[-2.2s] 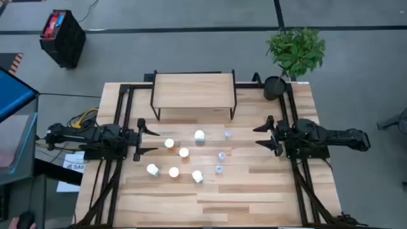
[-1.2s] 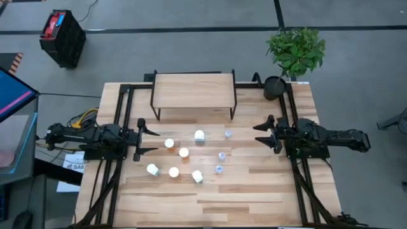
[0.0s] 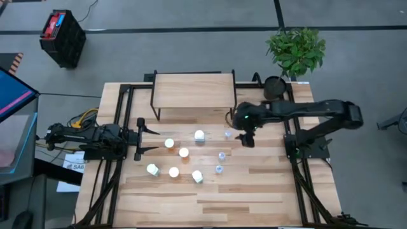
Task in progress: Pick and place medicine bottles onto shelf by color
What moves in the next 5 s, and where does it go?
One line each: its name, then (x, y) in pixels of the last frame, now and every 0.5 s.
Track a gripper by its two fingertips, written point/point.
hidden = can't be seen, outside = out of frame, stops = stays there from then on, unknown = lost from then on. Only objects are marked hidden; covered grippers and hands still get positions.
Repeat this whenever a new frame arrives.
small clear bottle with white cap: (228, 135) (228, 135) (228, 135) hidden hidden hidden (216, 94) (220, 73) hidden hidden hidden
robot's right gripper: (235, 140)/(234, 127) (228, 138)/(229, 127) (226, 140)/(227, 129) (227, 140)/(228, 130) (227, 137)/(227, 132) (223, 131)/(222, 126) (215, 87)/(215, 82) (218, 78)/(219, 74) (220, 79)/(221, 75) (218, 80)/(219, 76) (218, 82)/(219, 75)

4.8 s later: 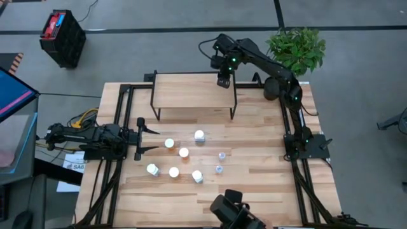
robot's right gripper: (218, 81)/(219, 76) (217, 82)/(219, 75) (216, 78)/(218, 70) (227, 109)/(227, 101) (239, 144)/(237, 136) (238, 163)/(236, 155) (236, 171)/(234, 164) (234, 170)/(232, 164) (233, 169)/(231, 163) stops

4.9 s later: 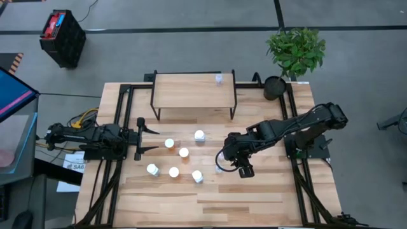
robot's right gripper: (232, 167)/(230, 161) (231, 166)/(230, 160) (230, 165)/(229, 159) (226, 155)/(226, 148) (222, 155)/(222, 143) (224, 161)/(222, 150) (224, 162)/(223, 151) (223, 162)/(222, 151) (225, 158)/(224, 152) (218, 137)/(218, 132) (217, 96)/(218, 91)

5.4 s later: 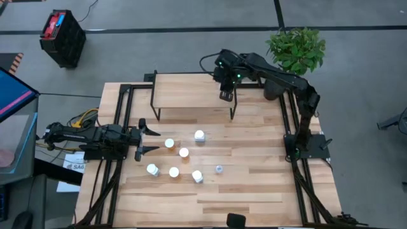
robot's right gripper: (220, 91)/(221, 86) (220, 91)/(221, 87) (219, 92)/(220, 85) (219, 92)/(221, 83) (227, 99)/(229, 90) (225, 141)/(223, 131) (226, 162)/(224, 150) (218, 151)/(218, 139) (226, 156)/(225, 144) (221, 165)/(224, 153) (219, 167)/(221, 156)

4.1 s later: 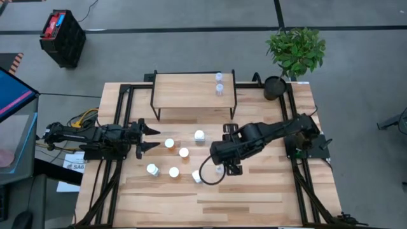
robot's right gripper: (226, 158)/(226, 146) (219, 166)/(222, 155) (224, 165)/(226, 155) (237, 149)/(240, 141) (228, 170)/(231, 163) (217, 166)/(220, 160) (215, 164)/(220, 154) (214, 169)/(218, 158) (216, 175)/(220, 164) (218, 175)/(221, 164) (218, 169)/(220, 165)

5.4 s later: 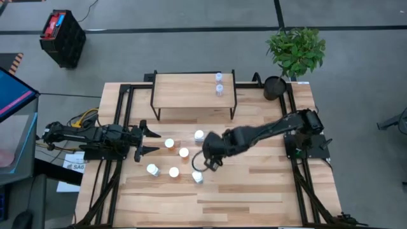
robot's left gripper: (161, 137)/(160, 148) (161, 137)/(160, 147) (161, 136)/(160, 147) (161, 136)/(160, 147) (161, 136)/(160, 147) (161, 136)/(160, 147) (161, 136)/(160, 147) (161, 136)/(160, 147) (157, 146)/(155, 157) (155, 158)/(152, 168) (152, 163)/(147, 174)
robot's right gripper: (213, 153)/(216, 149) (217, 113)/(221, 110) (216, 101)/(220, 99) (217, 99)/(221, 97) (215, 99)/(223, 96) (212, 93)/(220, 90) (202, 121)/(207, 115) (223, 134)/(224, 127) (225, 123)/(227, 116) stops

